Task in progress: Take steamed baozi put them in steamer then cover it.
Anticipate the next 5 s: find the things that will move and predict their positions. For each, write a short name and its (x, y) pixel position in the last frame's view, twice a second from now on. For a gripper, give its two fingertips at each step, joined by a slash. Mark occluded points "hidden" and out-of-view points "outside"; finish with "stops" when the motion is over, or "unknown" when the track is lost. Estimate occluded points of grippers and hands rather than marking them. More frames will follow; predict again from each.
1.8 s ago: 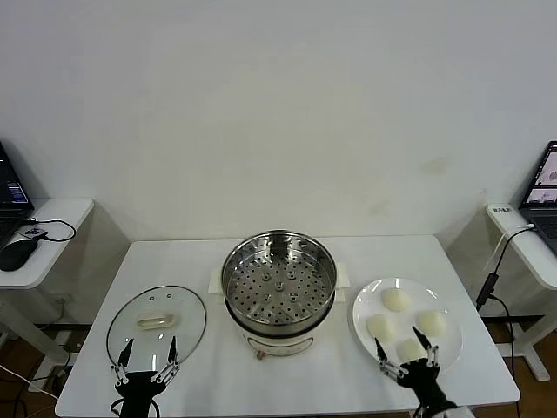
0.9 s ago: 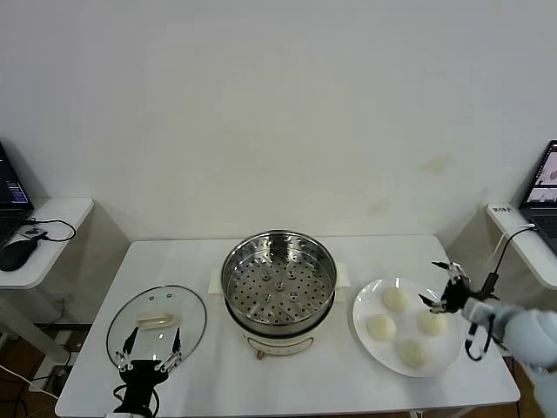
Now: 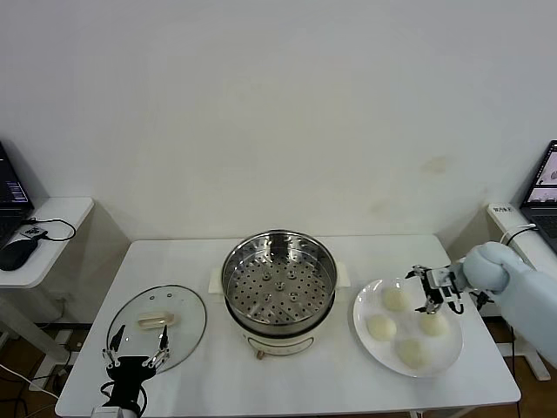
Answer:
white baozi: (396, 299) (396, 299) (393, 296) (399, 288) (388, 262) (341, 229) (295, 236) (278, 251) (275, 255) stops
robot's left gripper: (123, 325)/(164, 325) (119, 324)/(160, 324) (117, 324)/(158, 323) (115, 323)/(157, 323) (116, 322)/(158, 321) (110, 317)/(152, 317) (104, 317)/(146, 315) (102, 317)/(144, 315) (104, 317)/(146, 315) (104, 312)/(146, 311) (100, 311)/(143, 310)
robot's right gripper: (402, 284)/(411, 314) (390, 284)/(399, 312) (390, 288)/(398, 311) (394, 286)/(402, 308) (382, 239)/(390, 263) (315, 215)/(329, 238) (273, 237)/(293, 254) (264, 251)/(287, 263) (262, 245)/(289, 260) (307, 222)/(328, 250) (370, 255)/(384, 289)

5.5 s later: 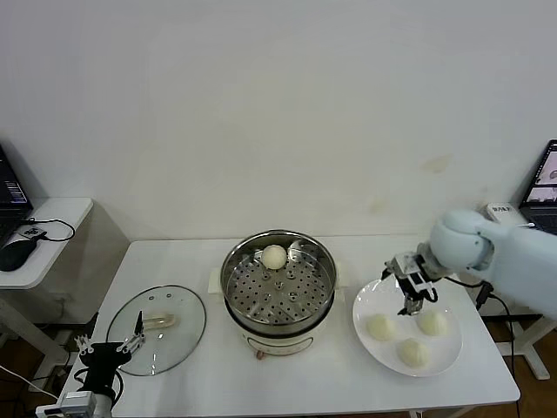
white baozi: (381, 327) (381, 327) (381, 327) (379, 327) (384, 319) (387, 280) (325, 243) (280, 261) (247, 276) stops
robot's right gripper: (386, 288)/(399, 321) (385, 305)/(398, 337) (376, 313)/(388, 344) (376, 318)/(385, 343) (382, 309)/(390, 331) (377, 262)/(385, 286) (309, 235)/(315, 260) (262, 254)/(266, 278) (245, 268)/(249, 292) (257, 256)/(264, 287) (337, 255)/(349, 289)

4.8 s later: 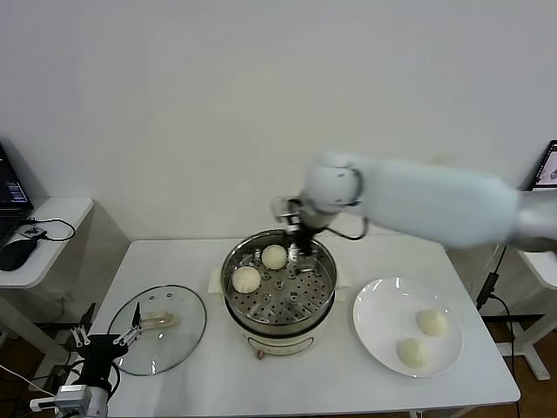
white baozi: (413, 353) (413, 353) (413, 353) (413, 353) (413, 352) (412, 344) (413, 311) (364, 251) (300, 261) (274, 290) (271, 302)
robot's right gripper: (300, 246)/(310, 279) (378, 279)/(393, 315) (409, 319)/(424, 356) (410, 332)/(424, 367) (407, 339)/(419, 370) (407, 340)/(416, 365) (406, 295)/(414, 321) (349, 231)/(358, 257) (282, 259)/(299, 282) (260, 291)/(283, 308) (258, 299)/(287, 315)

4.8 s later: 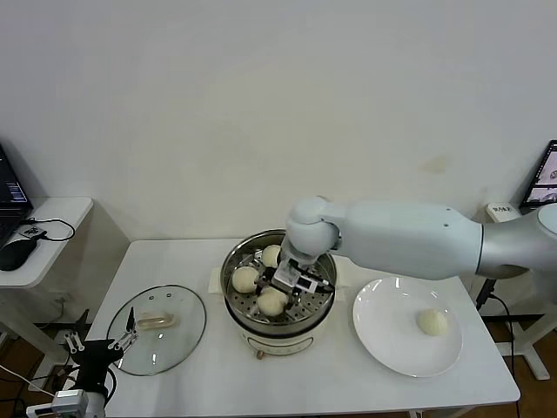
white baozi: (433, 322) (433, 322) (433, 322) (433, 322) (433, 322) (433, 322) (433, 322) (430, 320) (415, 291) (385, 257) (325, 254)
robot's left gripper: (86, 310)/(130, 307) (85, 307)/(129, 305) (88, 300)/(132, 299) (98, 298)/(141, 299) (99, 301)/(142, 302) (95, 302)/(139, 303) (94, 304)/(137, 304) (95, 304)/(138, 305) (95, 298)/(138, 299) (100, 298)/(143, 299) (97, 301)/(139, 301)
robot's right gripper: (260, 300)/(285, 314) (261, 284)/(293, 303) (326, 248)/(348, 279) (406, 280)/(419, 315) (438, 307)/(449, 341) (439, 309)/(447, 342) (431, 308)/(438, 336) (430, 312)/(435, 334) (427, 297)/(431, 314) (386, 248)/(389, 267) (323, 244)/(324, 263)

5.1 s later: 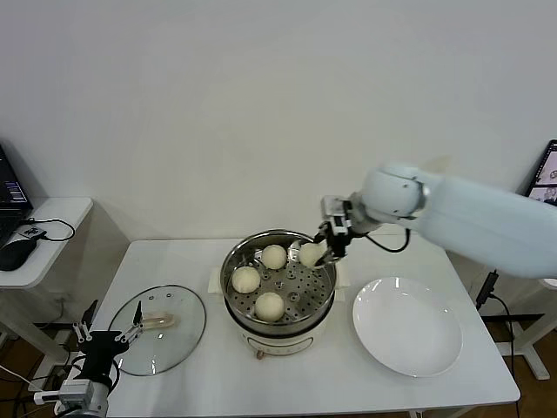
white baozi: (312, 255) (299, 275) stops
robot's left gripper: (95, 300)/(138, 301) (92, 301)/(135, 302) (92, 300)/(135, 301) (91, 301)/(134, 301) (96, 306)/(138, 308) (90, 298)/(125, 313) (126, 309)/(139, 330) (145, 308)/(153, 330) (146, 297)/(153, 319) (146, 288)/(153, 309) (146, 295)/(151, 306)
robot's right gripper: (315, 248)/(317, 267) (301, 268)/(303, 287) (303, 262)/(305, 291) (314, 233)/(309, 267) (330, 189)/(305, 220) (445, 238)/(406, 248) (486, 280)/(444, 281) (491, 301)/(448, 302) (485, 311)/(443, 312) (476, 316)/(435, 318) (470, 318)/(430, 321)

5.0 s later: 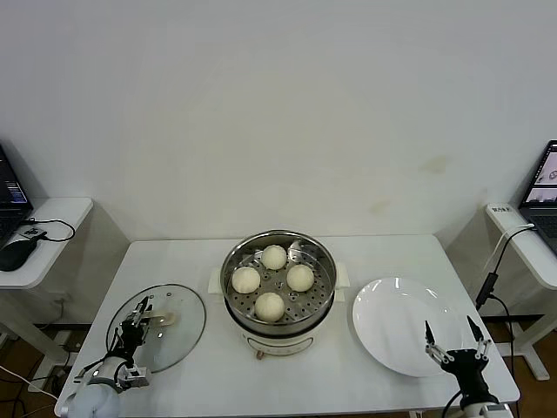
glass lid with cream handle: (156, 328) (144, 319) (129, 308) (126, 290) (180, 276) (228, 273) (266, 273) (278, 276) stops
robot's left gripper: (146, 295)/(151, 306) (148, 300)/(149, 301) (130, 288)/(131, 290) (116, 256)/(117, 258) (166, 239)/(167, 241) (220, 236)/(221, 239) (259, 233)/(260, 235) (274, 237)/(274, 240) (275, 242)/(275, 244) (275, 240)/(276, 249) (253, 245)/(263, 270)
robot's right gripper: (470, 318)/(430, 321) (467, 321)/(427, 324) (458, 319)/(419, 324) (447, 319)/(408, 324) (436, 320)/(398, 325) (431, 316)/(394, 320) (427, 317)/(390, 322) (425, 318)/(389, 324) (423, 320)/(387, 326) (421, 321)/(385, 327) (419, 323)/(384, 330)

